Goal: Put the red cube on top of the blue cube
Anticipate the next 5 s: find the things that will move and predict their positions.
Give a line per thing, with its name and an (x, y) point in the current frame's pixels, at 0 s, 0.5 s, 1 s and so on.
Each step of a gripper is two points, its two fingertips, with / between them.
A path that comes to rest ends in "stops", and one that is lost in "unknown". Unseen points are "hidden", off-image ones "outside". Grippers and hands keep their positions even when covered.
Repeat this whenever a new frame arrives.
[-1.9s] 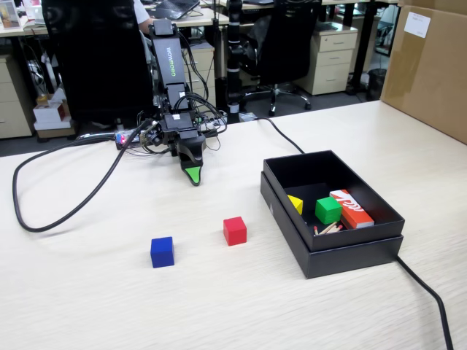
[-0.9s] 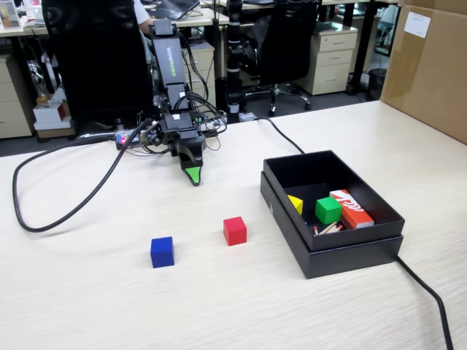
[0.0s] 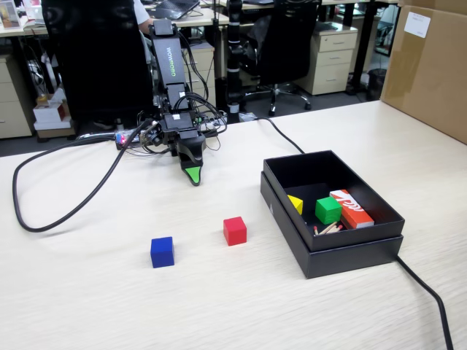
black robot gripper: (196, 184)/(196, 163) (196, 184)/(196, 163) (197, 175)/(202, 160) (199, 159)/(208, 152) (211, 179)/(223, 178) (226, 208)/(239, 214) (229, 219)/(242, 228) (230, 227)/(241, 235) (230, 230)/(241, 238) stops

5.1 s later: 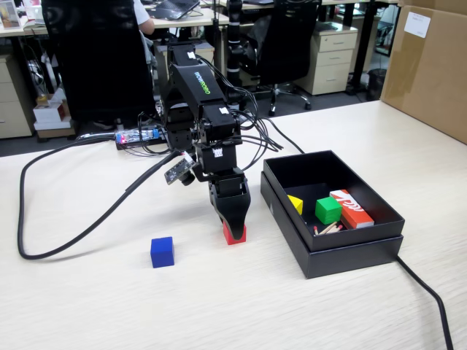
red cube: (234, 230) (231, 226) (215, 221) (190, 216) (167, 213) (159, 219) (161, 223) stops
black robot gripper: (229, 230)/(237, 238) (228, 229)/(233, 236) (212, 226)/(215, 233) (187, 221)/(188, 228) (164, 219)/(162, 225) (157, 225)/(155, 231) (158, 229)/(156, 236) stops

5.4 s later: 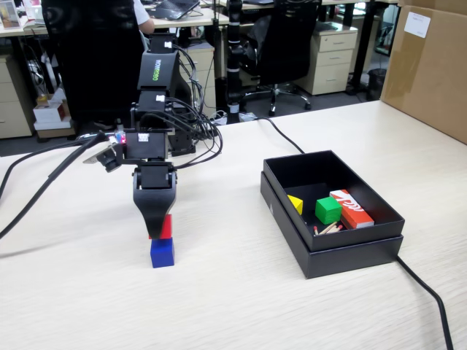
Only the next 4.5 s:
red cube: (160, 226) (158, 230) (159, 238) stops
black robot gripper: (158, 231)/(155, 238) (155, 235)/(153, 242) (155, 235)/(153, 241) (179, 221)/(181, 223) (202, 207)/(210, 205) (200, 198)/(206, 189) (198, 189)/(202, 173) (197, 184)/(198, 164) stops

